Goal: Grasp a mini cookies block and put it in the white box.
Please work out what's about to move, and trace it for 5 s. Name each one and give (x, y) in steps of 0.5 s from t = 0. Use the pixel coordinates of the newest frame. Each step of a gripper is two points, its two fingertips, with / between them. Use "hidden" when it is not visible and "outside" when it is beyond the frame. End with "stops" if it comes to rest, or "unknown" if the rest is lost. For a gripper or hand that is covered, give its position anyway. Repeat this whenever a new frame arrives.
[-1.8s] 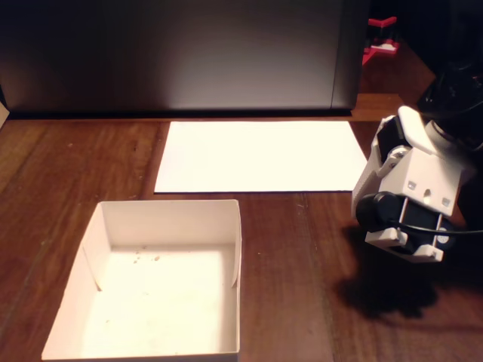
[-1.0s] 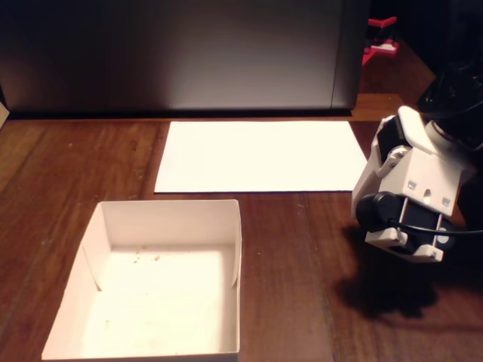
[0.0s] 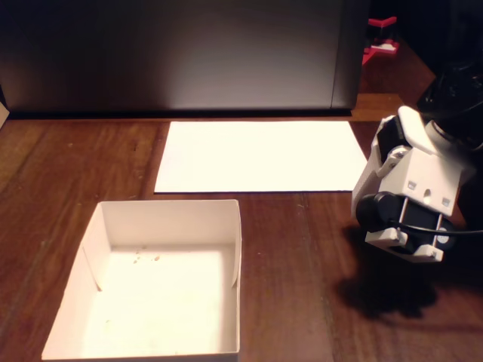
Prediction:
gripper: (363, 229)/(362, 229) (363, 229)/(362, 229) (363, 229)/(362, 229) (363, 229)/(362, 229) (363, 229)/(362, 229) (363, 229)/(362, 229) (352, 225)/(352, 225) (318, 167)/(309, 159) (296, 107)/(279, 93) (301, 136)/(278, 121) (288, 144)/(259, 124)

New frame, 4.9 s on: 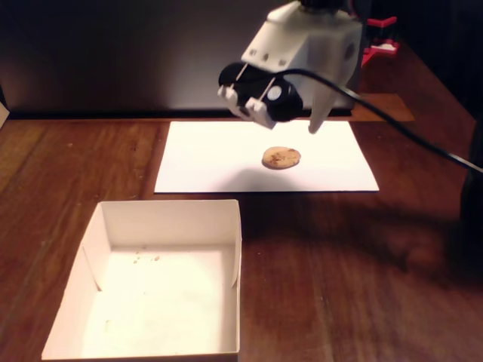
mini chocolate chip cookie: (281, 157) (281, 157) (281, 157) (281, 157) (281, 157) (281, 157) (281, 158) (281, 159) (281, 160) (279, 156) (270, 135)
gripper: (285, 139)/(257, 119) (284, 142)/(259, 120) (291, 161)/(261, 140) (289, 167)/(261, 147) (279, 172)/(250, 151) (281, 174)/(252, 154) (282, 179)/(253, 159) (279, 178)/(260, 164) (278, 178)/(262, 166) (278, 176)/(261, 165) (258, 143)/(241, 130)

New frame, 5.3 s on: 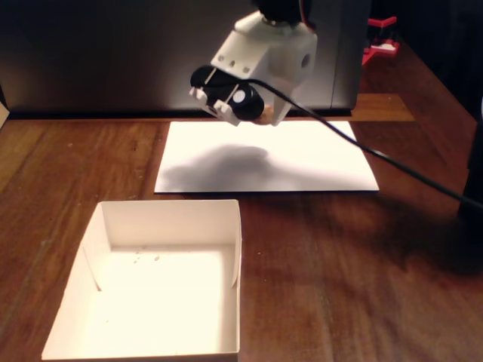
mini chocolate chip cookie: (260, 113) hidden hidden (177, 126) (171, 194) hidden hidden hidden (162, 288) (166, 289) (166, 289)
gripper: (253, 131)/(234, 117) (222, 93)/(198, 75) (193, 90)/(160, 70) (172, 137)/(131, 117) (164, 217)/(121, 205) (162, 267)/(117, 258) (159, 266)/(117, 256) (158, 261)/(116, 251) (159, 259)/(77, 241) (168, 260)/(161, 258) (187, 210)/(186, 210)

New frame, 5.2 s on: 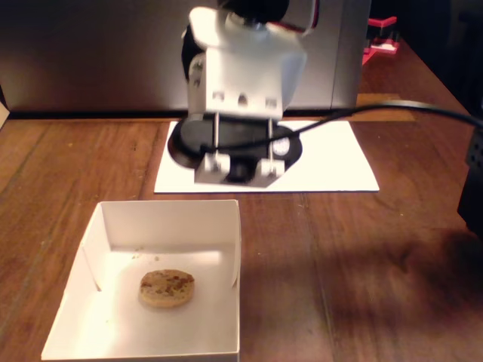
gripper: (197, 183)/(197, 183) (225, 110)/(225, 110) (283, 138)/(282, 138) (306, 176)/(306, 175) (327, 201)/(327, 200) (341, 211)/(341, 211) (348, 223)/(347, 223) (355, 224)/(355, 223) stops

